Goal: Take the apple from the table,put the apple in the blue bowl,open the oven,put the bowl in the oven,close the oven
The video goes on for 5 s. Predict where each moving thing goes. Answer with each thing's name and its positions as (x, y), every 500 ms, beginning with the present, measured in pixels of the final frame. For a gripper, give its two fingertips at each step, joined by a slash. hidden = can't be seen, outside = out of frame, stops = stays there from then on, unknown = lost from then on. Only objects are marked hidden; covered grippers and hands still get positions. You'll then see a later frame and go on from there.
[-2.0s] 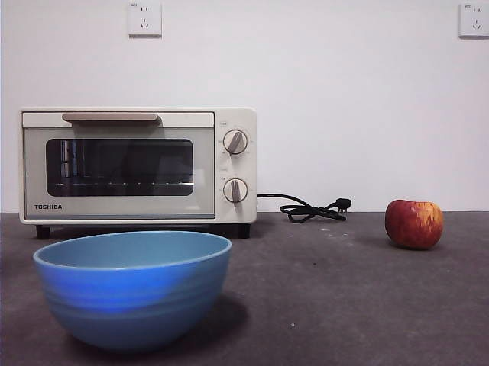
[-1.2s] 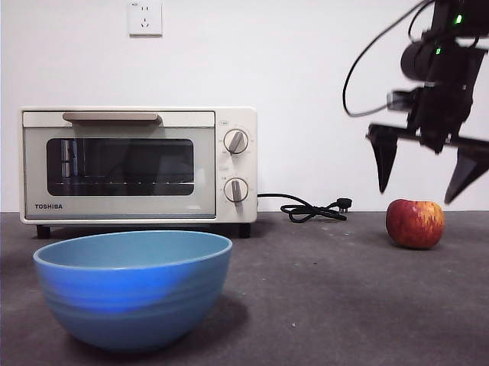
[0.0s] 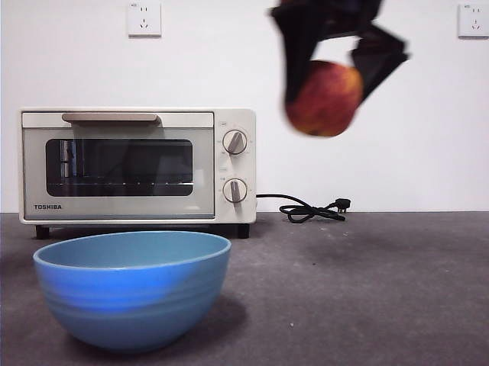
red apple: (324, 99) (131, 162) (136, 234) (144, 270) (145, 275) (140, 278) stops
oven door with glass window: (118, 165) (118, 165) (118, 165) (118, 165) (118, 165) (118, 165) (118, 165) (114, 166) (105, 182) (99, 211) (98, 227)
left gripper: outside outside outside outside outside (71, 84)/(75, 81) (98, 106)/(102, 103) (103, 118)/(107, 115) (84, 158)/(89, 155) (60, 209)/(66, 205) (38, 178)/(44, 174)
right gripper: (288, 105)/(353, 109) (69, 171)/(186, 181) (80, 255)/(185, 251) (89, 289)/(192, 283) (105, 218)/(205, 222) (186, 53)/(219, 67) outside outside outside outside (384, 58)/(393, 70)

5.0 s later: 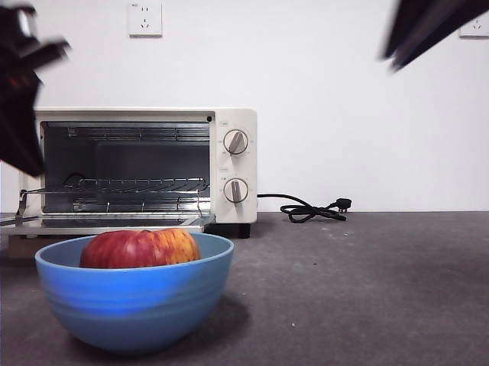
red apple: (140, 278) (140, 278) (140, 277) (137, 228) (117, 103) (139, 138) (159, 149) (164, 155) (167, 155) (163, 160) (155, 161)
blue bowl: (134, 292) (134, 292) (135, 292) (136, 244) (117, 116) (138, 145) (156, 155) (161, 160) (164, 161) (161, 168) (157, 166)
right gripper: (384, 58)/(393, 70) (222, 191)/(274, 207) (205, 261)/(244, 267) (210, 224)/(216, 228) (177, 116)/(180, 121) (181, 142)/(184, 148) (194, 152)/(197, 157) (198, 157)/(201, 162) (200, 157)/(204, 161) (191, 151)/(205, 160) (191, 139)/(216, 151)

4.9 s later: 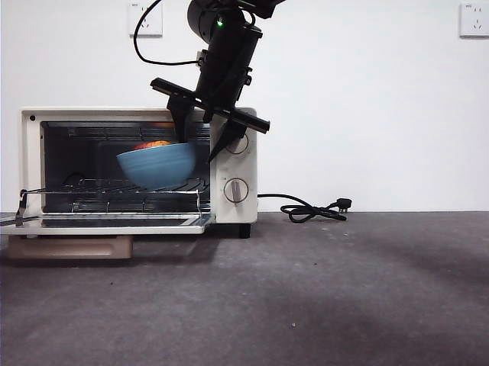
blue bowl: (157, 166) (157, 166) (157, 166) (157, 166) (157, 166) (157, 166) (160, 159) (168, 156) (171, 157) stops
oven door with glass window: (98, 227) (98, 227) (98, 227) (98, 227) (98, 227) (98, 226) (100, 205) (111, 166) (116, 165) stops
left gripper: outside outside outside outside outside outside outside (19, 139)/(23, 136) (33, 100)/(37, 97) outside outside
right gripper: (183, 149)/(208, 163) (209, 114)/(237, 120) (206, 31)/(221, 34) outside outside outside outside outside outside outside outside

